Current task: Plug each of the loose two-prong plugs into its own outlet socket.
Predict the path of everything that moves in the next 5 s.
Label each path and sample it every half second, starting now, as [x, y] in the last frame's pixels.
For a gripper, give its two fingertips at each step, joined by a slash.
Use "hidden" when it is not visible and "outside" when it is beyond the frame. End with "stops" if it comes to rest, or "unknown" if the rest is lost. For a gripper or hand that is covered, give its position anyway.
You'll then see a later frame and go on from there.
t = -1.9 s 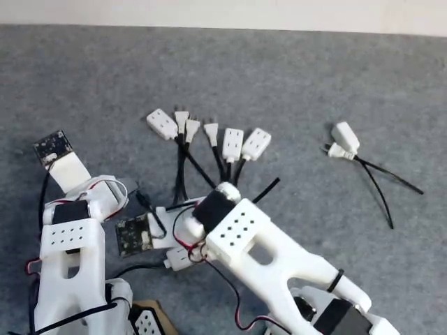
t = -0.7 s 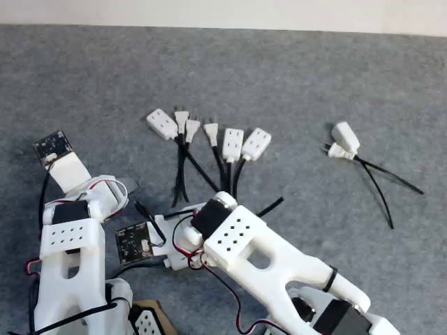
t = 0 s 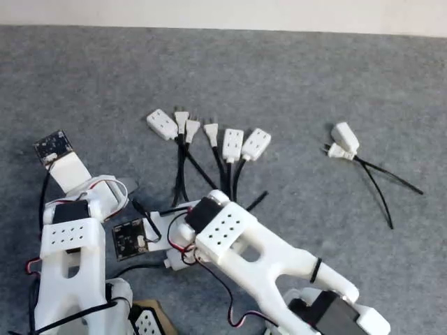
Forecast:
white two-prong plug with black cord: [225, 225] [224, 221] [218, 223] [218, 223] [218, 223] [214, 220] [203, 213] [181, 194] [140, 160] [100, 125] [64, 115]
left gripper: [110, 204]/[138, 185] [110, 204]/[138, 185] [106, 197]/[138, 181] [154, 234]/[187, 240] [165, 248]/[190, 261] [168, 249]/[189, 262] [168, 248]/[187, 260] [155, 238]/[173, 247] [125, 213]/[144, 216] [94, 188]/[115, 185] [75, 173]/[97, 167]
right gripper: [210, 243]/[207, 233] [207, 244]/[205, 227] [212, 209]/[224, 192] [291, 182]/[310, 176] [302, 219]/[321, 216] [298, 239]/[316, 235] stops

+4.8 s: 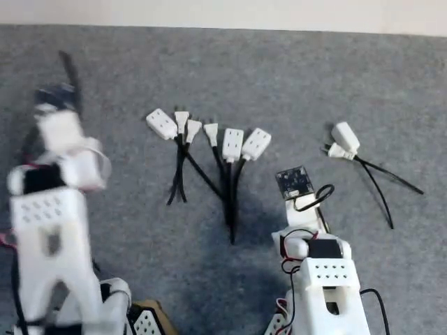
white two-prong plug with black cord: [75, 105] [47, 130] [18, 155] [1, 170] hidden hidden hidden hidden hidden hidden hidden
white outlet socket with black cord: [175, 139] [175, 139] [175, 139] [175, 139] [175, 139] [175, 139] [174, 139] [169, 141] [154, 155] [146, 177] [163, 234]
left gripper: [75, 173]/[97, 167] outside outside outside outside [138, 139]/[161, 129] [150, 134]/[173, 122] [149, 131]/[167, 119] [141, 133]/[157, 128] [144, 160]/[158, 167] [167, 222]/[176, 239]

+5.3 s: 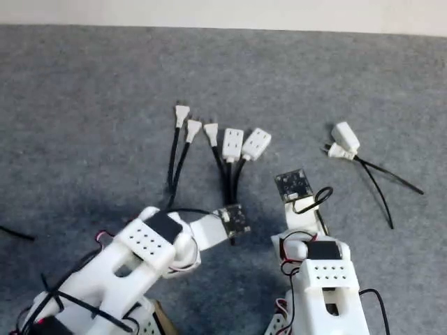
left gripper: [174, 251]/[182, 270] [166, 222]/[181, 243] [152, 195]/[169, 203] [132, 183]/[150, 173] [128, 181]/[146, 167] [128, 179]/[147, 163] [128, 180]/[150, 156] stops
right gripper: [295, 241]/[314, 237] [293, 241]/[311, 237] [302, 222]/[320, 219] [327, 175]/[346, 173] [329, 158]/[343, 149] [274, 154]/[291, 149] [222, 161]/[241, 154] [209, 172]/[228, 165] [211, 179]/[228, 168] [212, 183]/[227, 172] [221, 174]/[235, 165]

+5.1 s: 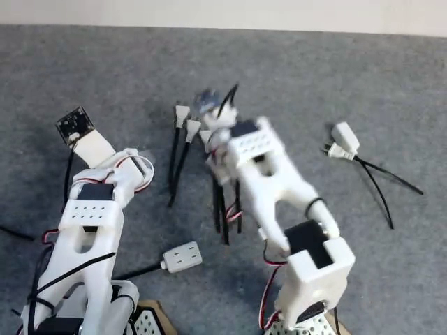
white two-prong plug with black cord: [212, 166] [212, 166] [212, 166] [212, 166] [212, 167] [220, 174] [268, 167] [295, 181] [291, 217] [286, 214] [286, 214]
left gripper: [130, 181]/[152, 155] [130, 182]/[152, 156] [126, 181]/[146, 154] [123, 181]/[141, 152] stops
right gripper: [223, 172]/[237, 163] [212, 162]/[227, 152] [201, 173]/[218, 162] [203, 185]/[220, 174] [207, 185]/[219, 178] [217, 184]/[226, 179] [266, 174]/[273, 168] [295, 189]/[303, 182] [295, 228]/[304, 220] [285, 221]/[296, 212] [284, 221]/[296, 212]

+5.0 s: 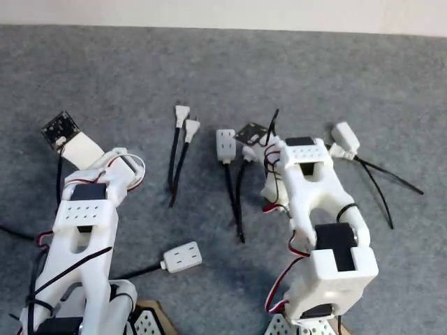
left gripper: [123, 181]/[141, 152] [123, 181]/[141, 152] [123, 181]/[141, 152] [123, 181]/[141, 152] [123, 181]/[141, 152] [123, 181]/[141, 152] [123, 181]/[141, 152] [124, 181]/[143, 153] [126, 181]/[147, 154] [120, 190]/[152, 174] [145, 220]/[189, 206]
right gripper: [284, 221]/[296, 212] [285, 221]/[298, 213] [285, 222]/[299, 214] [285, 223]/[298, 215] [284, 223]/[295, 216] [284, 221]/[293, 215] [286, 216]/[294, 211] [286, 207]/[294, 201] [281, 192]/[288, 186] [250, 255]/[257, 249] [249, 259]/[256, 252]

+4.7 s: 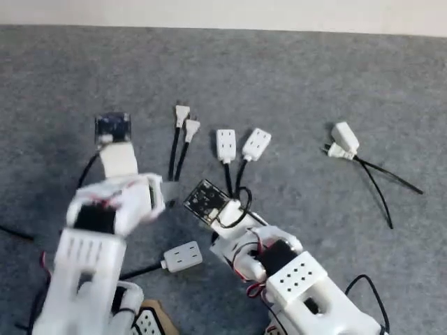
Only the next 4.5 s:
left gripper: [140, 205]/[180, 187] [148, 230]/[195, 218] [143, 225]/[191, 205] [135, 221]/[178, 196] [127, 217]/[165, 186] [115, 203]/[149, 170] [91, 190]/[125, 164] [77, 181]/[110, 160] stops
right gripper: [249, 259]/[256, 252] [249, 259]/[256, 252] [244, 248]/[251, 241] [239, 239]/[245, 232] [233, 231]/[239, 223] [216, 232]/[219, 223] [213, 248]/[214, 238] [212, 258]/[212, 248] [206, 256]/[206, 246] [207, 256]/[208, 246]

